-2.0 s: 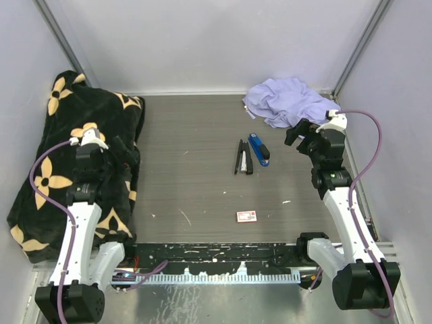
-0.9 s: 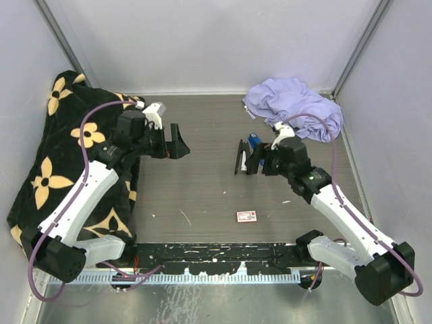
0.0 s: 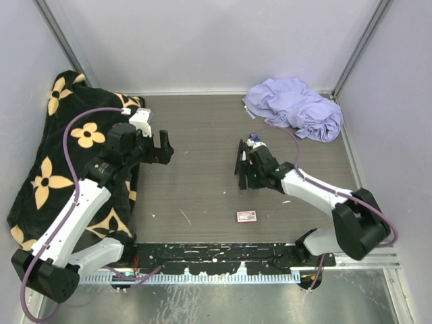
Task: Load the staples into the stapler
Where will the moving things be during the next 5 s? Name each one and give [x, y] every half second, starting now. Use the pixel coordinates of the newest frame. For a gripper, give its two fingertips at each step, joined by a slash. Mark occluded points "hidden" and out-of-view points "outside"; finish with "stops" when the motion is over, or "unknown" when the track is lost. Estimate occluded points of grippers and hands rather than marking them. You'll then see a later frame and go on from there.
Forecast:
small red and white staple box: [246, 217] [242, 217] [238, 218] [229, 218] [224, 220] [222, 223] hidden hidden hidden hidden hidden
robot's left gripper: [149, 146]/[173, 150] [157, 150]/[180, 152] [157, 150]/[180, 152] [157, 150]/[180, 152] [154, 149]/[177, 152] [155, 151]/[178, 153] [158, 152]/[181, 154] [158, 162]/[180, 163] [160, 171]/[181, 171] [180, 209]/[193, 203] [194, 210]/[201, 204]
robot's right gripper: [241, 185]/[257, 183] [242, 213]/[261, 212] [230, 220]/[248, 219] [216, 223]/[234, 211] [214, 225]/[229, 209] [215, 235]/[225, 220] [218, 234]/[225, 223] [212, 231]/[223, 221] [213, 228]/[221, 221] [216, 222]/[223, 214] [211, 225]/[217, 216]

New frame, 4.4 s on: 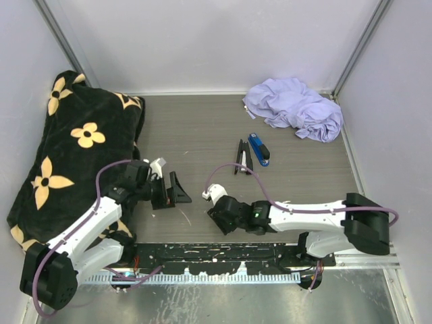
robot's left gripper: [175, 205]/[191, 200] [192, 209]/[199, 202] [201, 208]/[206, 205] [206, 211]/[209, 209] [208, 211]/[209, 210] [208, 210]/[209, 210] [207, 210]/[207, 210] [204, 209]/[205, 209] [202, 209]/[203, 209] [201, 208]/[203, 207] [189, 207]/[199, 204]
robot's right gripper: [218, 224]/[225, 216] [211, 224]/[217, 215] [210, 226]/[216, 217] [210, 225]/[216, 216] [210, 226]/[216, 216] [210, 226]/[216, 217] [210, 227]/[215, 218] [208, 227]/[213, 218] [207, 228]/[212, 219] [208, 229]/[213, 220] [214, 231]/[219, 223]

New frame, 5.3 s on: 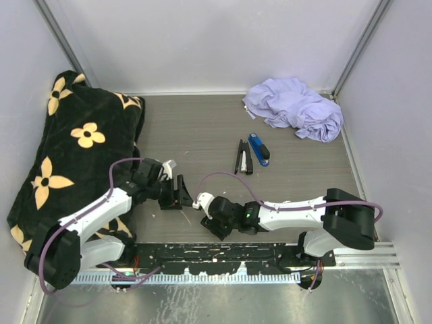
small red and white staple box: hidden [215, 227] [216, 227] [216, 226] [217, 227] [218, 227] [219, 227] [220, 226] [218, 220] [215, 214] [214, 215]
robot's left gripper: [182, 208]/[194, 205] [187, 215]/[196, 215] [198, 216]/[205, 218] [202, 217]/[206, 219] [203, 218]/[207, 220] [203, 219]/[209, 221] [205, 223]/[209, 224] [208, 224]/[209, 224] [206, 216]/[206, 216] stops
robot's right gripper: [213, 232]/[219, 222] [214, 222]/[227, 209] [223, 213]/[238, 205] [226, 214]/[242, 208] [227, 214]/[243, 208] [227, 214]/[243, 208] [228, 215]/[243, 209] [228, 214]/[243, 208] [227, 211]/[241, 209] [229, 212]/[235, 214] [224, 212]/[228, 213]

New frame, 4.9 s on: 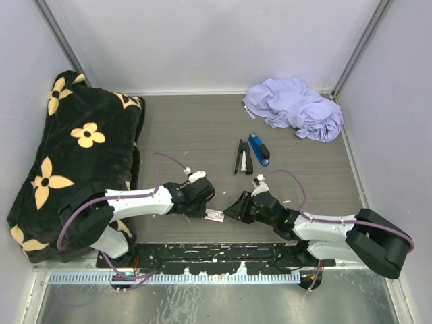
robot's right gripper: [224, 212]/[228, 213] [223, 214]/[226, 216] [223, 215]/[225, 216] [223, 216]/[224, 216] [224, 215]/[224, 215] [224, 214]/[224, 214] [224, 215]/[225, 215] [221, 215]/[223, 216] [218, 215]/[221, 216] stops

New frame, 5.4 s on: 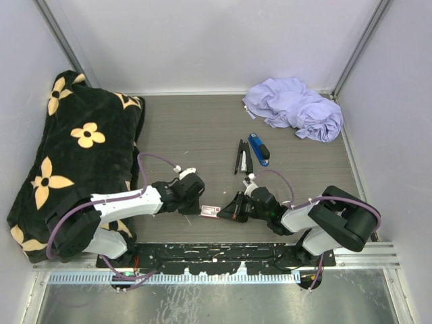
robot's left gripper: [198, 211]/[199, 211] [198, 210]/[198, 210] [197, 210]/[198, 210] [196, 210]/[196, 210] [196, 210]/[196, 210] [191, 210]/[191, 210] stops
robot's right gripper: [218, 214]/[218, 214] [218, 214]/[218, 214] [218, 214]/[219, 214] [219, 214]/[219, 214] [219, 214]/[219, 214] [221, 215]/[221, 215] [220, 214]/[221, 215] [214, 208]/[217, 209] stops

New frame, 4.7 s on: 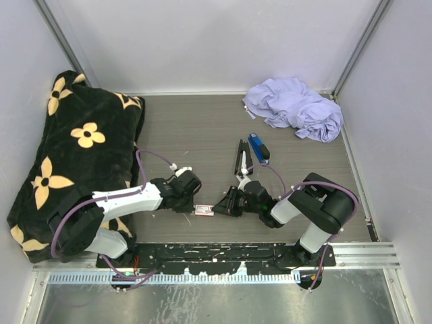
robot's right gripper: [212, 208]/[214, 209] [211, 208]/[212, 209] [212, 208]/[212, 208] [214, 208]/[214, 208] [216, 209]/[216, 209] [221, 206]/[223, 207] [223, 211]/[226, 212] [218, 209]/[222, 210] [217, 208]/[220, 210] stops

